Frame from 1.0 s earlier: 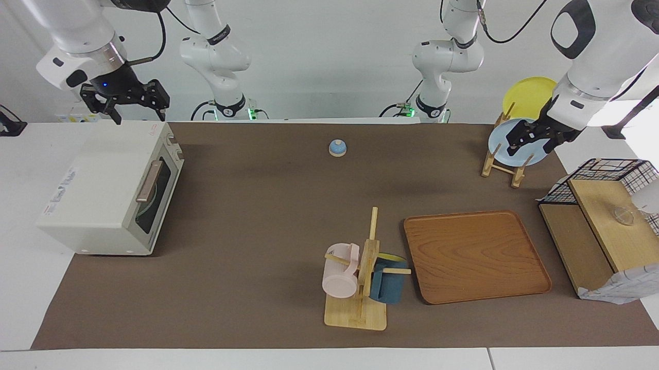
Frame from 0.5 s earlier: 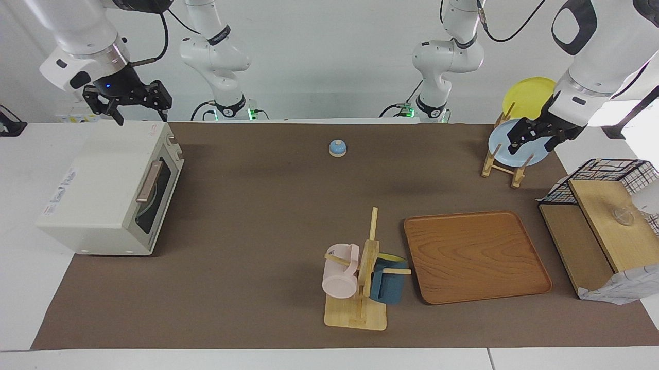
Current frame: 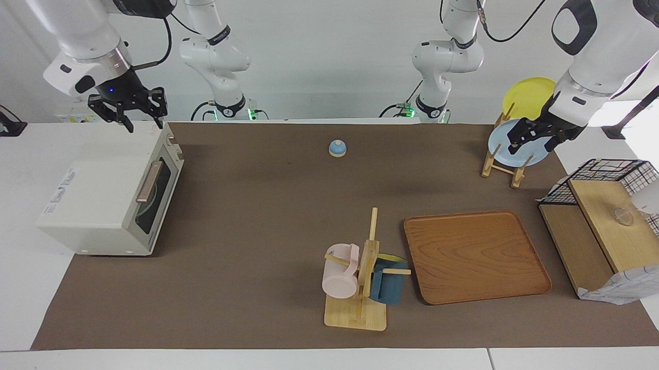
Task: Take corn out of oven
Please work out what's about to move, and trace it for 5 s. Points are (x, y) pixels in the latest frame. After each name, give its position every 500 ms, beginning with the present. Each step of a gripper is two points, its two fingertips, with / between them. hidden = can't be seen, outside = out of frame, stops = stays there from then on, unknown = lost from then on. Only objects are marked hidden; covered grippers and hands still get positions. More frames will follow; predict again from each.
toaster oven door: (159, 194) (159, 194) (159, 194) (159, 194) (163, 196) (184, 203) (189, 211) stops
light green plate: hidden hidden hidden hidden (151, 198) (151, 198) (151, 198) (151, 199) (153, 201) (155, 206) (193, 205)
yellow corn cob: hidden hidden hidden hidden (145, 196) (146, 196) (153, 196) (154, 197) (155, 199) (154, 206) (193, 204)
robot's right gripper: (132, 130)/(160, 126) (154, 167)/(155, 167) (150, 175)/(151, 175) (150, 178)/(151, 178) (162, 182)/(163, 182) (208, 210)/(208, 210) (217, 225)/(217, 225) (211, 217)/(219, 216) (174, 206)/(192, 206) (179, 204)/(186, 204) (211, 199)/(213, 199)

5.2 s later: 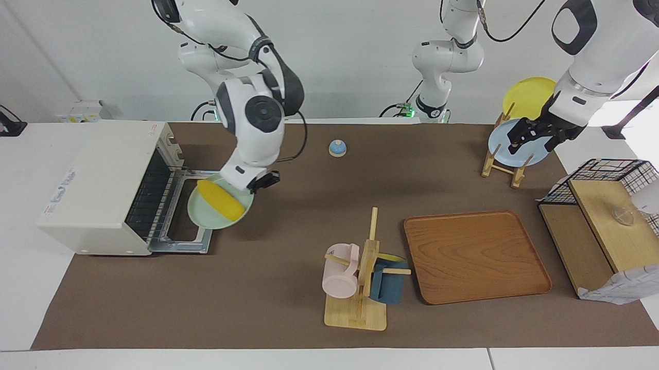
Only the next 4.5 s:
toaster oven door: (189, 211) (189, 211) (189, 211) (189, 211) (189, 211) (189, 210) (182, 204) (167, 196) (159, 194) (159, 194)
light green plate: (219, 202) (307, 201) (343, 212) stops
yellow corn cob: (220, 199) (307, 201) (344, 211) (345, 212) (345, 212) (359, 214) (432, 229) (487, 244) stops
robot's left gripper: (515, 150)/(550, 147) (515, 150)/(550, 147) (515, 150)/(550, 147) (446, 180)/(473, 171) (354, 202)/(377, 191) (344, 218)/(357, 209) (437, 235)/(453, 229) (477, 248)/(504, 247) (518, 175)/(554, 172) (526, 150)/(563, 146)
robot's right gripper: (249, 192)/(250, 192) (351, 198)/(352, 198) (363, 207)/(373, 208) (273, 213)/(293, 214) (228, 212)/(232, 212) (219, 210)/(223, 210) (211, 203)/(215, 203) (167, 187)/(171, 187) (147, 178)/(157, 176) (106, 132)/(146, 129)

